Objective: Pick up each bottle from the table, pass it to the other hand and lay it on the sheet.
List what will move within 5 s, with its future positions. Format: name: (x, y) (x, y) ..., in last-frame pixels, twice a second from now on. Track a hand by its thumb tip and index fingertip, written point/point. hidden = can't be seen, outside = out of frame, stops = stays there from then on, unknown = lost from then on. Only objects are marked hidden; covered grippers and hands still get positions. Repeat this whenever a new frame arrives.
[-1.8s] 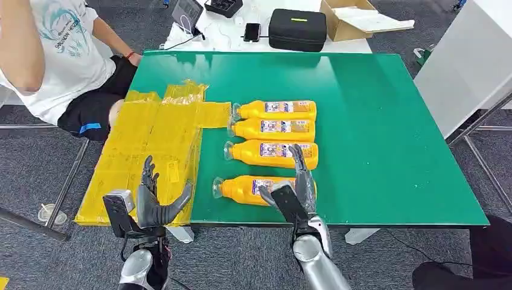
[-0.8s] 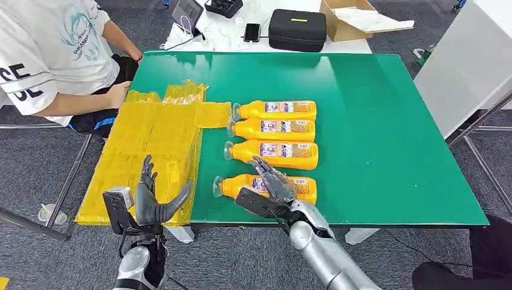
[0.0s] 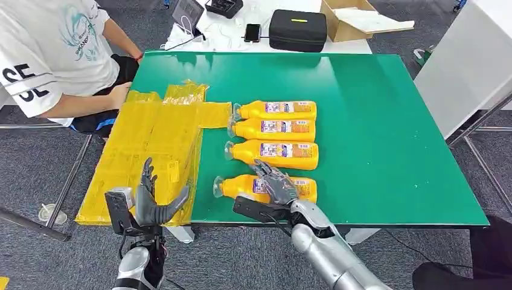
orange detergent bottle: (266, 190) (266, 190) (266, 190) (266, 189) (264, 187) (263, 186) (263, 160) (284, 141) (276, 150) (240, 167) (217, 182)
left robot hand: (188, 186)/(150, 158) (189, 186)/(150, 159) (187, 189)/(149, 161) (186, 190)/(149, 161) (186, 191)/(150, 162) (186, 191)/(151, 163) (189, 186)/(155, 159) (196, 184)/(171, 147) (204, 188)/(186, 143) (214, 192)/(197, 144) (213, 194)/(200, 146)
right robot hand: (250, 203)/(252, 163) (255, 205)/(258, 164) (261, 206)/(264, 164) (266, 205)/(269, 166) (270, 205)/(272, 168) (274, 204)/(276, 171) (274, 186)/(286, 152) (285, 172)/(310, 139) (277, 181)/(301, 149) (249, 198)/(267, 163) (228, 212)/(242, 176)

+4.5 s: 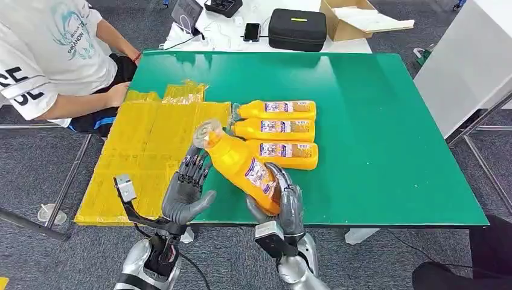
orange detergent bottle: (240, 167) (217, 182) (204, 192) (204, 193) (201, 189) (190, 180) (180, 170) (138, 146) (128, 141) (139, 159) (142, 170)
left robot hand: (214, 192)/(197, 144) (213, 194)/(200, 146) (213, 195)/(202, 148) (215, 194)/(204, 150) (213, 188)/(200, 149) (204, 177)/(188, 143) (194, 165)/(177, 138) (157, 140)/(137, 125) (153, 144)/(143, 122) (166, 169)/(166, 140) (169, 180)/(169, 149)
right robot hand: (249, 198)/(267, 163) (228, 212)/(242, 176) (215, 222)/(227, 185) (214, 223)/(226, 187) (214, 221)/(229, 183) (214, 215)/(234, 170) (214, 208)/(239, 158) (243, 198)/(261, 142) (266, 192)/(278, 128) (267, 190)/(277, 127) (263, 192)/(269, 132)
human hand on the left: (130, 83)/(127, 91) (130, 83)/(127, 91) (130, 83)/(127, 91) (130, 84)/(127, 91) (130, 84)/(127, 91) (130, 84)/(127, 91) (130, 84)/(127, 91) (129, 84)/(127, 91) (118, 67)/(122, 75) (90, 22)/(96, 29) (73, 13)/(80, 19)
second person's hand: outside outside outside outside outside outside outside (510, 248)/(505, 257) (506, 249)/(495, 254) (504, 251)/(487, 253) outside

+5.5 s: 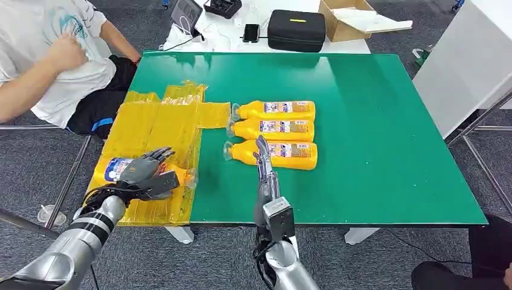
orange detergent bottle: (146, 174) (145, 174) (144, 175) (144, 175) (142, 165) (150, 111) (158, 87) stops
orange detergent bottle: (273, 154) (275, 156) (278, 167) (279, 187) (278, 187) (278, 187) (278, 187) (278, 187) (278, 184) (281, 179) (292, 179)
left robot hand: (173, 183)/(170, 148) (164, 163)/(151, 132) (145, 141)/(115, 115) (122, 142)/(74, 121) (127, 160)/(72, 139) (131, 166)/(81, 141) (136, 168)/(87, 143) (140, 167)/(92, 142) (147, 165)/(103, 141) (158, 163)/(118, 141) (162, 164)/(124, 143)
right robot hand: (258, 196)/(260, 138) (259, 197)/(260, 140) (261, 194)/(265, 142) (263, 194)/(279, 147) (263, 203)/(288, 156) (279, 211)/(295, 164) (289, 202)/(301, 158) (293, 194)/(302, 148) (291, 194)/(293, 147) (293, 195)/(286, 155) (304, 193)/(299, 160)
human hand on the left: (70, 34)/(81, 43) (175, 100)/(175, 114) (256, 159)/(254, 177) (188, 159)/(203, 173) (107, 136)/(119, 145) (123, 96)/(121, 107) (113, 56)/(118, 58) (111, 62)/(116, 66) (122, 87)/(122, 98) (123, 93)/(123, 103) (123, 92)/(124, 102)

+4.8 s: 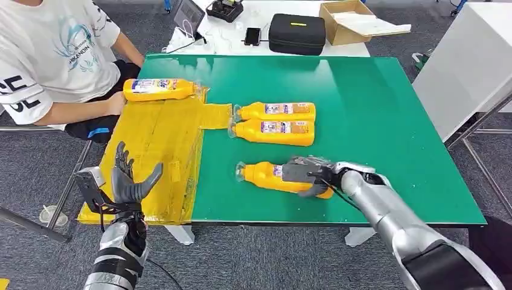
orange detergent bottle: (286, 179) (300, 180) (277, 152) (286, 138) (273, 151) (244, 169) (220, 181) (200, 191) (197, 191) (197, 188) (163, 165)
left robot hand: (161, 163)/(122, 142) (163, 165)/(126, 144) (162, 172)/(125, 151) (174, 174)/(146, 147) (199, 183)/(181, 142) (212, 191)/(200, 142) (214, 195)/(205, 146) (216, 199)/(209, 150) (212, 195)/(206, 169) (214, 190)/(206, 163) (183, 163)/(169, 144)
right robot hand: (300, 194)/(291, 159) (311, 192)/(310, 160) (289, 178)/(295, 144) (291, 170)/(310, 134) (273, 182)/(296, 148) (246, 199)/(265, 165) (225, 210)/(240, 174) (207, 220)/(219, 182) (206, 222)/(216, 181) (203, 227)/(223, 173) (234, 215)/(252, 152)
human hand on the left: (124, 93)/(125, 103) (122, 91)/(123, 100) (121, 89)/(123, 99) (120, 89)/(122, 99) (120, 89)/(122, 99) (120, 89)/(122, 99) (120, 89)/(122, 99) (120, 90)/(122, 99) (120, 90)/(122, 99) (120, 90)/(122, 99) (183, 107)/(183, 119)

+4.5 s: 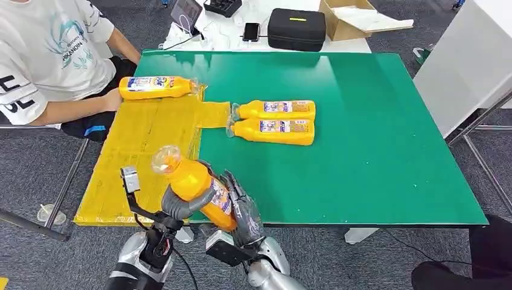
orange detergent bottle: (197, 188) (163, 165) (130, 141) (106, 138) (114, 159) (126, 173) (140, 174) (147, 170) (149, 172) (150, 172) (148, 138)
orange detergent bottle: (272, 131) (275, 132) (277, 133) (298, 183) (294, 183) stops
left robot hand: (214, 190)/(206, 163) (183, 163)/(169, 144) (152, 137)/(132, 124) (132, 149)/(124, 112) (139, 169)/(135, 137) (150, 184)/(149, 155) (164, 186)/(163, 154) (169, 178)/(168, 144) (161, 164)/(167, 136) (115, 142)/(107, 116) (104, 145)/(81, 124)
right robot hand: (203, 227)/(223, 173) (234, 215)/(252, 152) (266, 203)/(281, 131) (276, 197)/(298, 124) (274, 197)/(291, 126) (271, 198)/(282, 130) (268, 200)/(274, 135) (266, 201)/(271, 138) (265, 202)/(270, 140) (264, 199)/(267, 144) (268, 192)/(282, 144)
human hand on the left: (120, 90)/(122, 99) (183, 107)/(183, 119) (245, 125)/(245, 139) (273, 174)/(272, 192) (203, 65)/(208, 73) (134, 5)/(143, 7) (95, 18)/(102, 21) (98, 29)/(105, 31) (105, 35)/(111, 37) (112, 85)/(115, 91) (117, 102)/(121, 112)
second person's hand: outside outside (497, 248)/(490, 259) (490, 256)/(474, 257) (500, 254)/(486, 255) (506, 252)/(497, 255) (506, 251)/(503, 258) outside outside outside outside

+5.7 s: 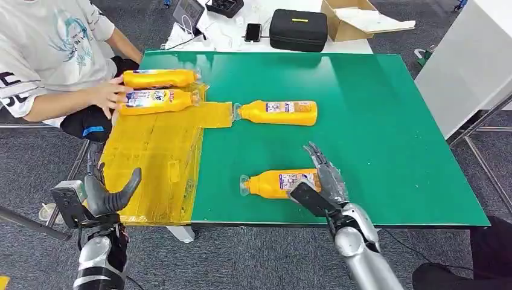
orange detergent bottle: (291, 183) (291, 183) (293, 180) (292, 177) (275, 176) (278, 157) (286, 132) (210, 170) (204, 173) (201, 177) (201, 178)
left robot hand: (138, 169)/(94, 144) (151, 175)/(108, 147) (159, 172)/(119, 144) (163, 171)/(125, 143) (167, 172)/(130, 145) (179, 173)/(149, 140) (192, 174)/(172, 134) (218, 186)/(202, 136) (220, 186)/(207, 138) (220, 186)/(209, 146) (220, 187)/(211, 155)
right robot hand: (289, 193)/(306, 145) (302, 199)/(306, 152) (317, 193)/(313, 156) (316, 191)/(316, 159) (302, 195)/(301, 162) (298, 187)/(308, 153) (297, 175)/(322, 141) (230, 207)/(245, 171) (221, 211)/(236, 175) (217, 216)/(230, 179) (215, 217)/(230, 181)
human hand on the left: (124, 79)/(132, 89) (132, 82)/(142, 76) (56, 28)/(67, 24) (9, 9)/(16, 4) (2, 7)/(8, 1) (23, 12)/(30, 8) (48, 19)/(58, 16) (58, 17)/(69, 16) (92, 34)/(105, 37) (98, 21)/(107, 25) (106, 6)/(115, 13)

